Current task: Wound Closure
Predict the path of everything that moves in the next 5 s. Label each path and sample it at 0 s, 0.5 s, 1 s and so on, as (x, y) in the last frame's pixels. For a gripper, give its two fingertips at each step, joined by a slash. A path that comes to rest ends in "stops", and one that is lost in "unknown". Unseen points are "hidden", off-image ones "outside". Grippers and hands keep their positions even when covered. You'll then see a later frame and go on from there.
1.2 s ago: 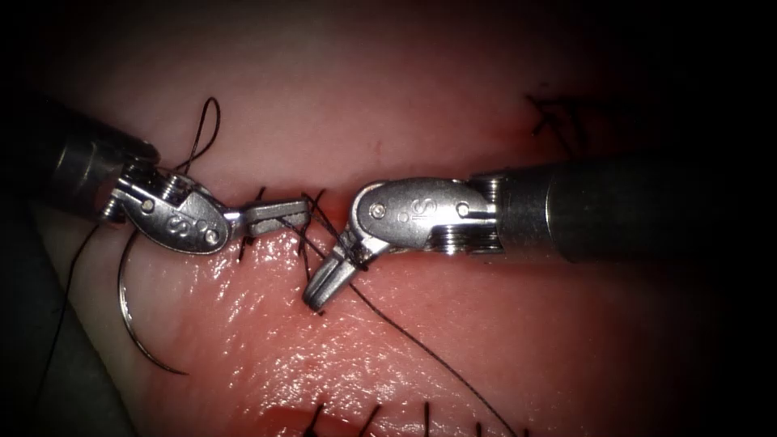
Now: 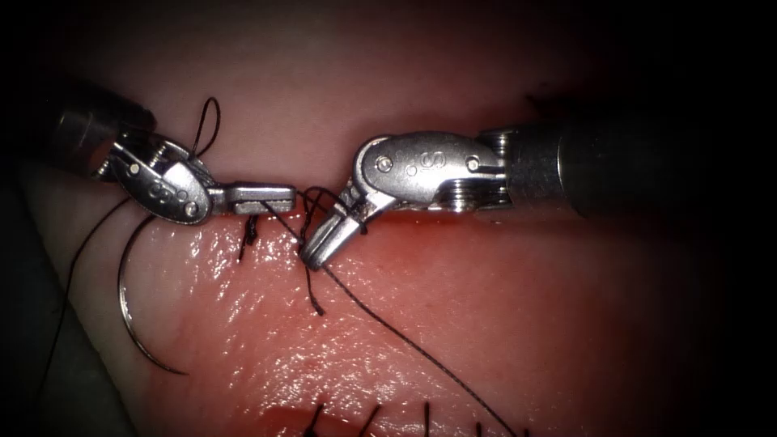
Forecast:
black suture thread: (308, 250) (278, 260) (276, 258) (274, 262) (268, 266) (261, 268) (255, 270) (249, 272) (247, 275) (246, 279) (245, 282)
left gripper: (295, 193)/(294, 206) (283, 211)/(279, 225) (275, 199)/(270, 213) (271, 202)/(266, 216) (266, 211)/(261, 225) (260, 216)/(256, 231) (253, 222)/(249, 237) (243, 229)/(239, 244) (244, 238)/(239, 253) (246, 248)/(241, 263) (248, 254)/(243, 268)
right gripper: (303, 259)/(314, 267) (306, 259)/(317, 268) (295, 274)/(307, 282) (290, 294)/(303, 300) (289, 303)/(316, 312) (282, 307)/(332, 319) (284, 311)/(334, 323) (299, 315)/(315, 320) (302, 303)/(312, 308) (302, 288)/(313, 294) (302, 279)/(313, 285)

